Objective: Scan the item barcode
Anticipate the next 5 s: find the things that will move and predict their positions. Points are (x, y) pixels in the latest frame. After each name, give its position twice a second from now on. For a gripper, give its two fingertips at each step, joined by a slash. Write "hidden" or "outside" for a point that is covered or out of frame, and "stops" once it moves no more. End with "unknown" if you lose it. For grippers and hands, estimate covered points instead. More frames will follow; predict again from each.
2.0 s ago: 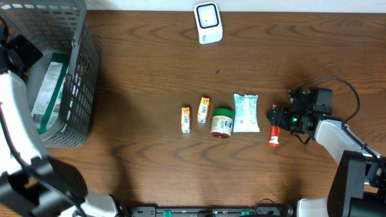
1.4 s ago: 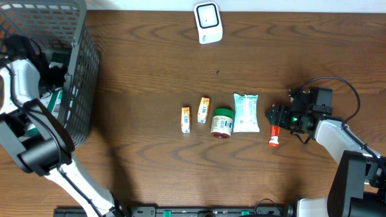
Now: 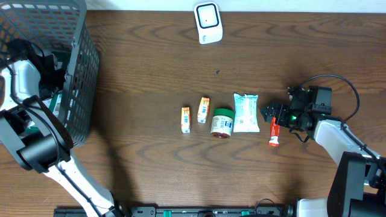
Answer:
green and white flat packet: (51, 93) (49, 92) (47, 92) (26, 57) (52, 62) (115, 86) (151, 104) (152, 111) (150, 113) stops
robot's left gripper: (53, 95)/(79, 86) (52, 93)/(76, 87) (58, 89)/(61, 88) (26, 57)/(27, 57) (39, 61)/(40, 60) (126, 86)/(128, 86) (152, 103)/(153, 102) (146, 104)/(165, 98) (135, 86)/(156, 80) (123, 86)/(151, 78) (123, 86)/(151, 78)
robot's right gripper: (261, 110)/(283, 117) (262, 110)/(283, 117) (262, 110)/(284, 116) (262, 110)/(284, 116) (263, 110)/(285, 116) (263, 110)/(285, 116) (263, 110)/(285, 116) (263, 110)/(285, 116) (263, 110)/(285, 116) (262, 115)/(285, 122) (270, 103)/(295, 112)

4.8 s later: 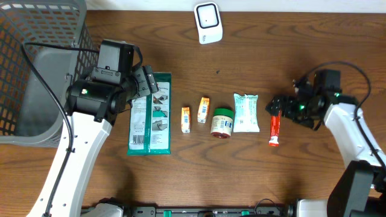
robot's right gripper: (267, 107)/(291, 115) (262, 108)/(287, 115) (236, 103)/(262, 109) (226, 107)/(254, 109) (230, 108)/(258, 109) (230, 107)/(259, 108) (228, 109)/(255, 110) (217, 111)/(246, 114) (215, 103)/(243, 110) stops

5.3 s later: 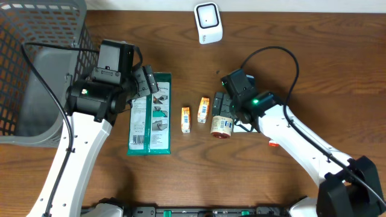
red stick sachet: (275, 125) (275, 125) (275, 125) (275, 125) (275, 125) (275, 125) (275, 125) (274, 125) (274, 126) (272, 115) (264, 99)
robot's right gripper: (217, 105)/(245, 110) (238, 86)/(266, 95) (243, 99)/(269, 105) (259, 119)/(282, 124) (265, 124)/(282, 128) (267, 127)/(282, 131) (268, 119)/(283, 123) (270, 120)/(278, 122) (273, 122)/(273, 122) (272, 111)/(272, 111) (261, 96)/(261, 96)

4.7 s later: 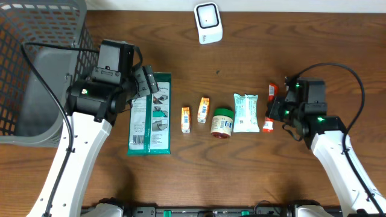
red stick sachet: (270, 107) (260, 93) (254, 87) (245, 83) (218, 81) (212, 68) (213, 63) stops
robot's left gripper: (123, 86)/(151, 78) (123, 86)/(151, 78) (147, 75)/(175, 75) (190, 83)/(209, 100) (206, 83)/(220, 103) (204, 75)/(220, 94) (209, 71)/(221, 84) (210, 71)/(221, 82) (212, 73)/(222, 83) (215, 77)/(219, 81) (215, 77)/(216, 78)
robot's right gripper: (269, 103)/(269, 103) (258, 89)/(258, 89) (252, 84)/(252, 84) (243, 77)/(243, 77) (214, 76)/(214, 76) (210, 66)/(210, 66) (208, 64)/(208, 64) (211, 61)/(211, 61) (211, 60)/(211, 60) (209, 61)/(209, 61) (207, 62)/(209, 62)

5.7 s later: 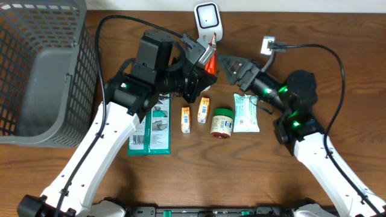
red stick sachet: (211, 61) (194, 54) hidden hidden hidden hidden hidden hidden (197, 5) (198, 9) (197, 9)
robot's left gripper: (214, 77)/(215, 78) (197, 78)/(198, 78) (180, 38)/(181, 39) (188, 22)/(189, 23) (196, 11)/(197, 13) (182, 3)/(183, 4) (182, 10)/(183, 11) (189, 11)/(189, 12) (188, 11)/(188, 13) (188, 17)/(188, 18) (187, 13)/(187, 14)
robot's right gripper: (220, 55)/(226, 57) (245, 77)/(251, 84) (252, 113)/(265, 120) (245, 122)/(268, 130) stops

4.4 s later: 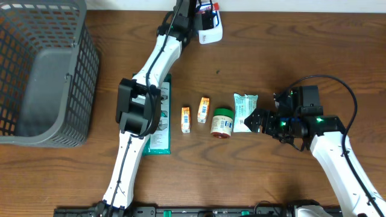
red stick sachet: (198, 8) (197, 9) hidden hidden (220, 56) (234, 63) (245, 70) (264, 85) (282, 100) (320, 110) (337, 115)
robot's left gripper: (188, 14)/(188, 15) (187, 14)/(187, 15) (188, 5)/(188, 6) (210, 53)/(211, 54) (226, 76)/(227, 76) (231, 80)/(232, 81) (246, 87)/(247, 87) (244, 79)/(253, 88) (215, 62)/(233, 74) (196, 55)/(218, 65) (195, 56)/(218, 65)
robot's right gripper: (245, 122)/(269, 130) (245, 122)/(269, 130) (245, 122)/(269, 130) (245, 121)/(269, 129) (237, 113)/(256, 118) (246, 82)/(248, 82) (249, 68)/(250, 67) (245, 66)/(245, 66) (266, 92)/(266, 92) (332, 112)/(332, 112) (335, 111)/(341, 117)

